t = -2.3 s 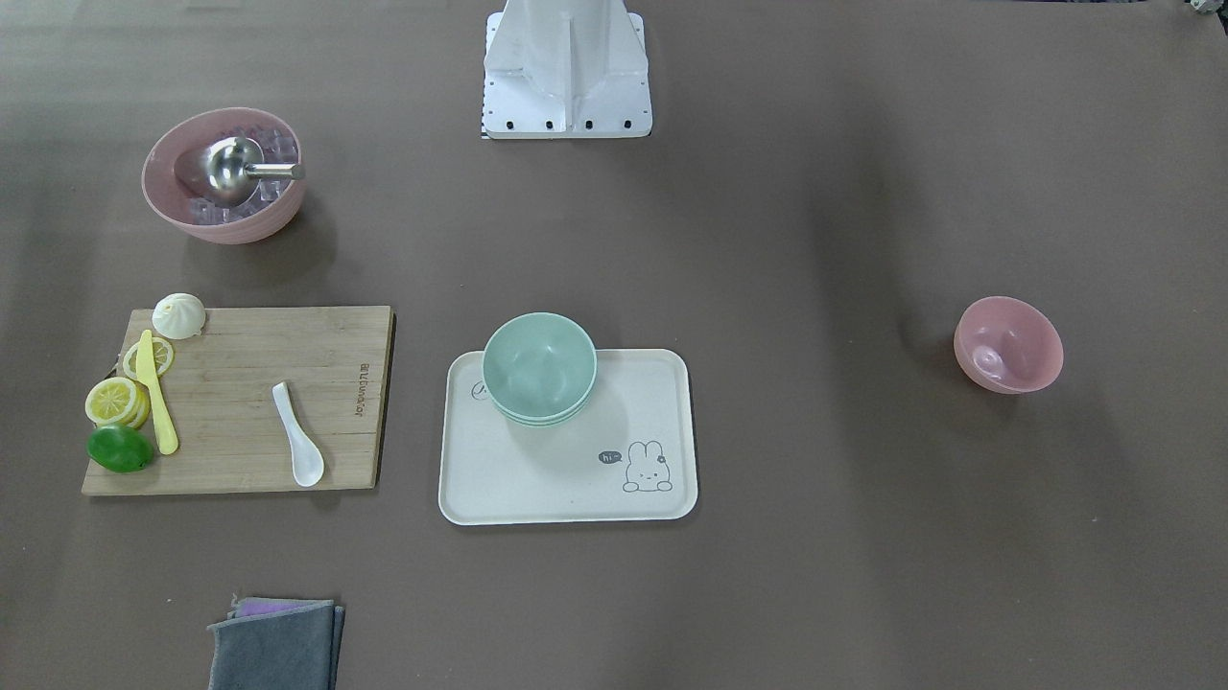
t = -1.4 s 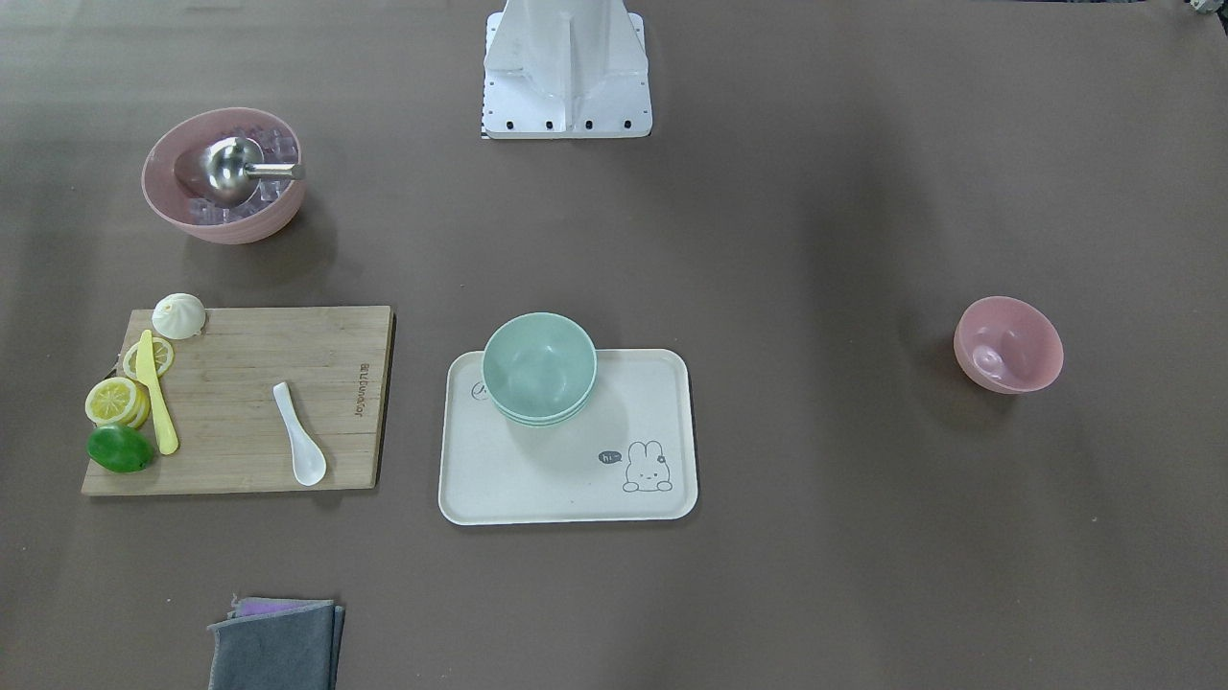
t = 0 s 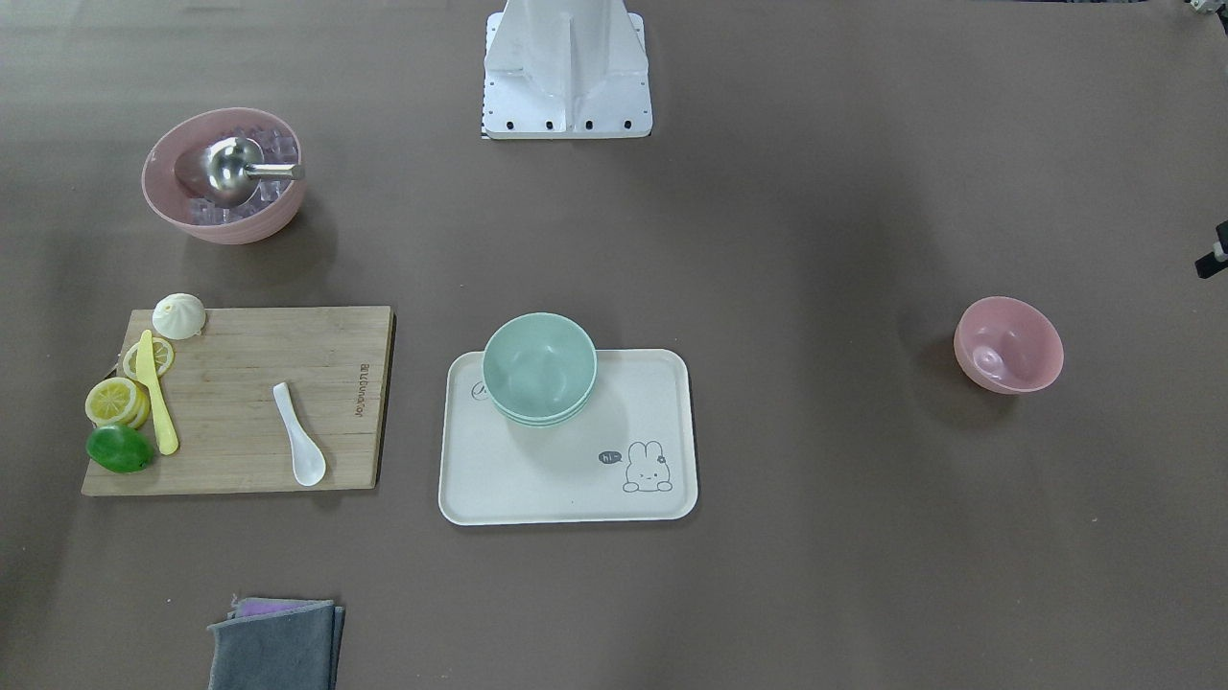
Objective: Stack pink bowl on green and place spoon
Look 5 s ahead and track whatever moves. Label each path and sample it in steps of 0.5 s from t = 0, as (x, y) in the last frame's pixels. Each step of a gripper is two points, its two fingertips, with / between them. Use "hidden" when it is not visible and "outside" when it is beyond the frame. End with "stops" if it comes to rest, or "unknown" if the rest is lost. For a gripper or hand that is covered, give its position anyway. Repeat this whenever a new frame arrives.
small pink bowl: (1009, 345) (1009, 345) (1008, 345) (1006, 344) (1004, 343) (964, 351) (923, 359) (793, 357) (638, 352) (535, 351) (535, 357)
robot's left gripper: outside/(1202, 273) (1195, 321)/(1126, 313) (1129, 352)/(1065, 344) (1084, 359)/(1041, 352) (1063, 359)/(1044, 356) (1045, 355)/(1043, 355) (992, 361)/(990, 361) (819, 323)/(817, 323) (647, 306)/(645, 307) (596, 342)/(593, 343) (591, 340)/(588, 341)
robot's right gripper: outside (8, 330)/outside (30, 336)/outside stops

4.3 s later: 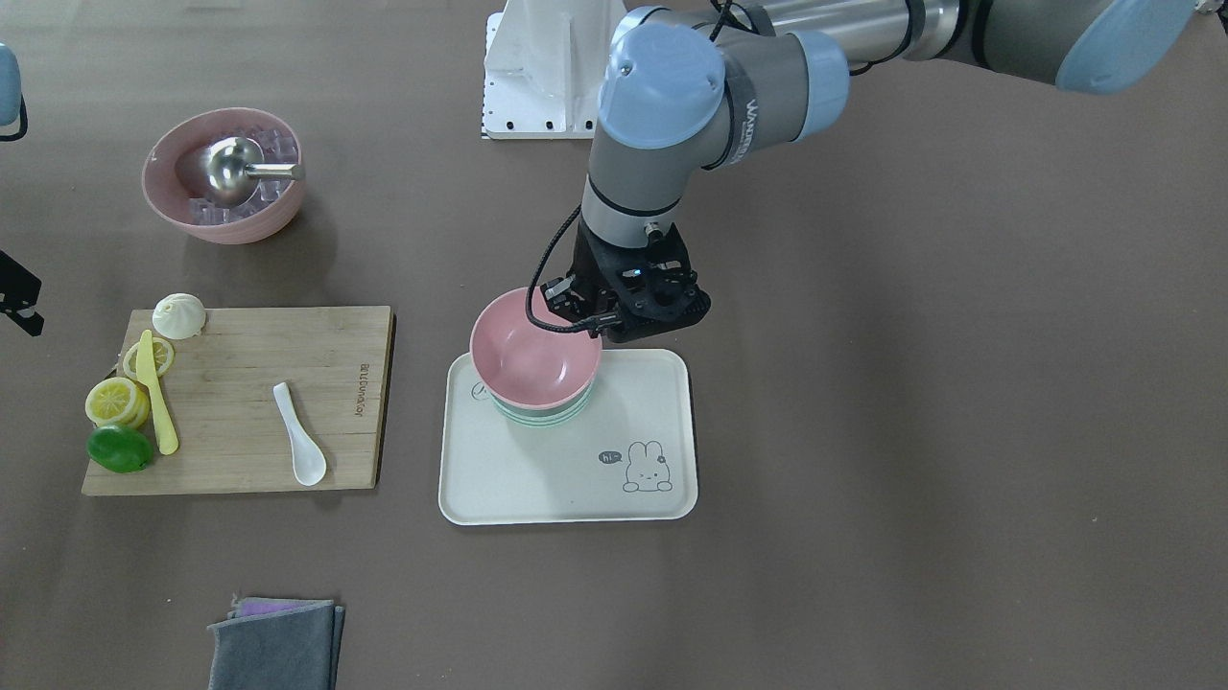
robot's left gripper: (599, 331)/(596, 332) (593, 342)/(590, 343) (594, 343)/(591, 344) (598, 347)/(595, 348) (594, 348)/(591, 349) (621, 359)/(583, 365) (659, 332)/(589, 335) (839, 302)/(762, 297) (1066, 302)/(982, 288) outside/(1196, 262) outside
robot's right gripper: (33, 329)/outside (33, 330)/outside (33, 330)/outside (33, 330)/outside (33, 330)/outside (34, 330)/outside (49, 330)/outside (105, 335)/(12, 354) (209, 341)/(121, 367) (284, 349)/(204, 378) (305, 374)/(233, 402)

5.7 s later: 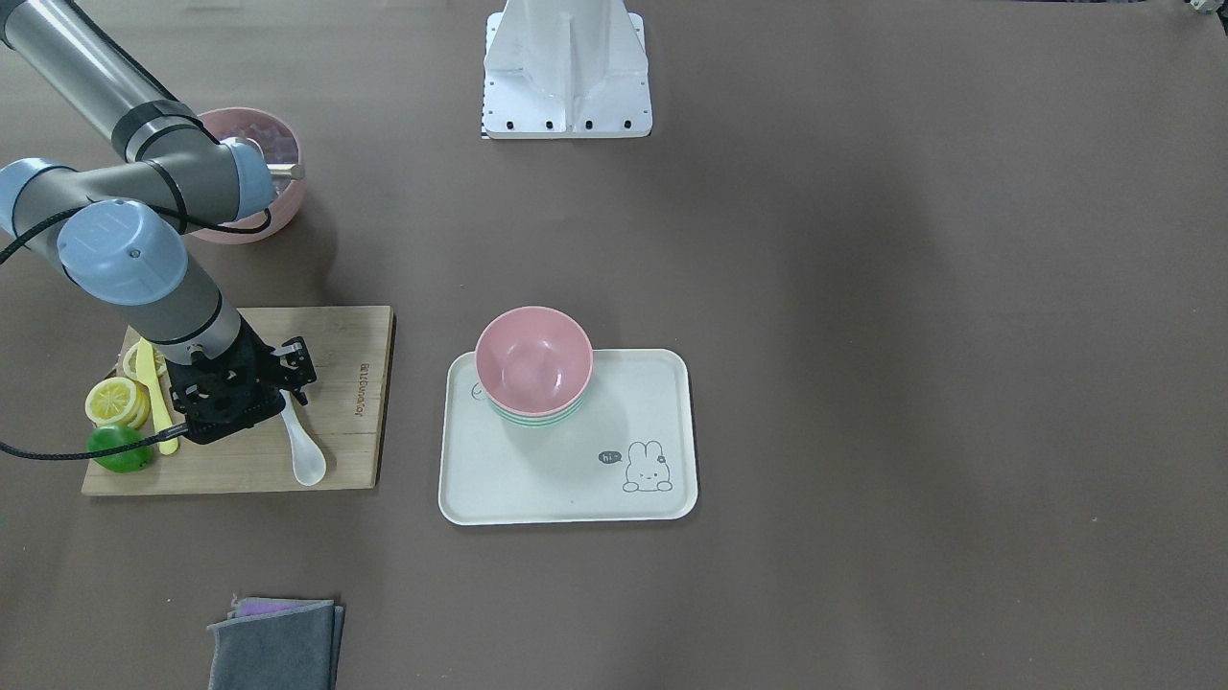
white spoon: (299, 439) (299, 439) (300, 440) (302, 440) (303, 441) (373, 425) (437, 408) (476, 391) (516, 373) (534, 362) (538, 356)
robot's right gripper: (301, 407)/(250, 428) (308, 412)/(265, 430) (310, 411)/(271, 427) (298, 417)/(285, 422) (299, 419)/(286, 425) (357, 416)/(343, 420) (470, 364)/(454, 367) (545, 349)/(530, 350) (543, 350)/(529, 351) (542, 346)/(529, 347) (548, 337)/(534, 338)

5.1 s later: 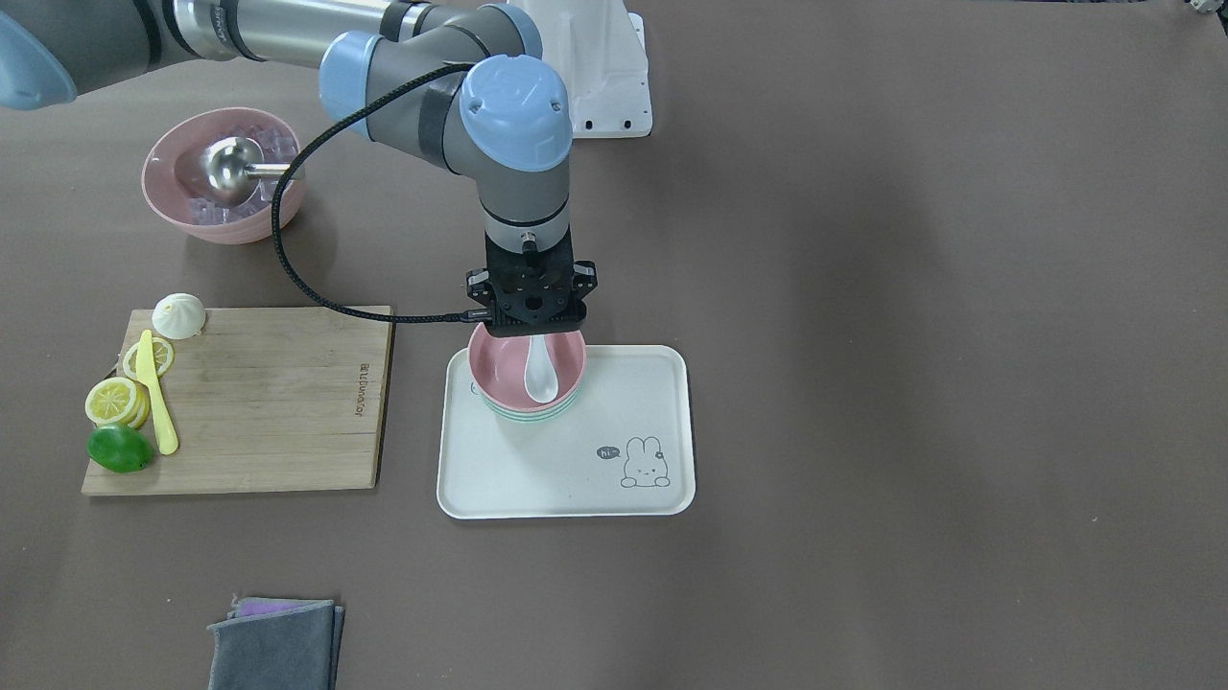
robot's right gripper: (546, 331)/(532, 332) (525, 329)/(511, 330) (529, 329)/(503, 330) (545, 333)/(467, 336) (439, 388)/(348, 393) (220, 422)/(115, 431) outside outside outside stops

